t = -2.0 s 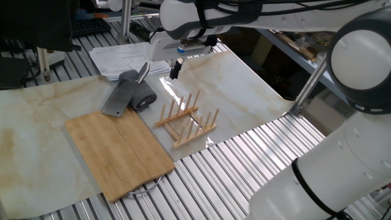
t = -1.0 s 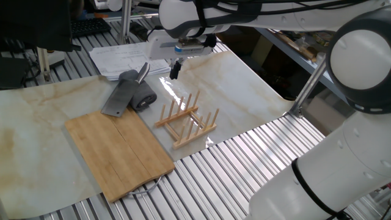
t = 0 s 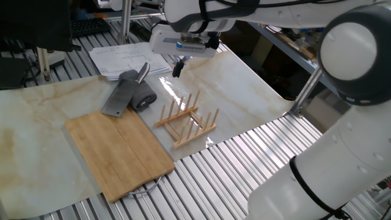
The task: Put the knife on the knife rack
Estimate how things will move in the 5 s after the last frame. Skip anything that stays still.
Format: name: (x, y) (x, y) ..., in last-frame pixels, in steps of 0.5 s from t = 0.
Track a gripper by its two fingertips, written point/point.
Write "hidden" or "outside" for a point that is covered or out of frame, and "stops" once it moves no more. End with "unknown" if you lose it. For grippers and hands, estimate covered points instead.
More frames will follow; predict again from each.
gripper: (176, 76)/(176, 76) (174, 74)/(174, 74) (173, 75)/(173, 75) (173, 75)/(173, 75) (173, 75)/(173, 75) (171, 74)/(171, 74) (166, 72)/(166, 72) (156, 66)/(156, 66) (151, 66)/(151, 66) (149, 68)/(149, 68) (147, 71)/(147, 71)

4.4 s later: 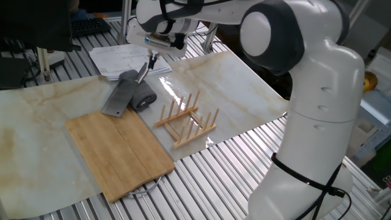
gripper: (150, 68)/(150, 68) (147, 71)/(147, 71) (145, 73)/(145, 73) (145, 73)/(145, 73) (145, 73)/(145, 73) (145, 73)/(145, 73) (155, 77)/(135, 69) (154, 78)/(134, 69) (150, 80)/(131, 71) (147, 83)/(128, 74) (147, 84)/(128, 75)

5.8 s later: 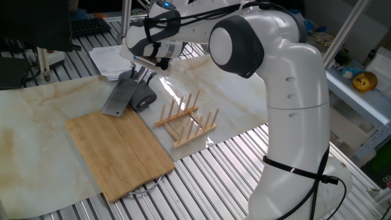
steel cleaver knife: (123, 94) (125, 94) (125, 94) (129, 92) (134, 90) (138, 88) (140, 87) (141, 82) stops
gripper: (148, 84)/(129, 76) (148, 84)/(129, 76) (142, 82)/(135, 79) (145, 76)/(141, 75) (150, 71)/(146, 70) (153, 70)/(148, 69) (154, 69)/(149, 68) (154, 62)/(149, 61) stops

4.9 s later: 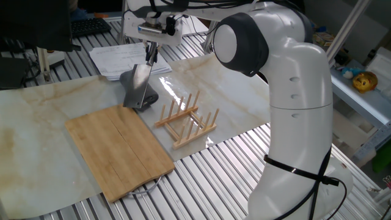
steel cleaver knife: (139, 79) (141, 78) (143, 75) (153, 77) (167, 81) (180, 86) (188, 89) (196, 92) (200, 93) (200, 94) (196, 96)
gripper: (154, 61)/(149, 60) (154, 61)/(149, 60) (159, 56)/(153, 55) (169, 56)/(164, 55) (180, 58)/(174, 58) (190, 62)/(184, 62) (195, 65)/(190, 66) (200, 66)/(194, 68) (201, 65)/(196, 68) (200, 67)/(195, 69) (196, 70)/(191, 72)

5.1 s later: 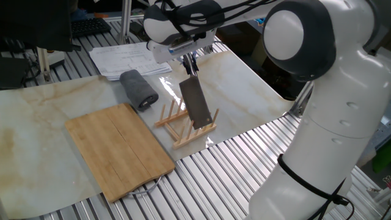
steel cleaver knife: (195, 97) (192, 100) (190, 104) (188, 106) (186, 106) (184, 106) (183, 106) stops
gripper: (195, 70)/(190, 72) (194, 73)/(189, 75) (190, 78)/(185, 80) (188, 82)/(183, 84) (185, 87)/(180, 88) (184, 87)/(179, 89) (184, 87)/(179, 88) (184, 87)/(179, 88) (192, 85)/(171, 90) (190, 80)/(168, 83) (191, 68)/(167, 68)

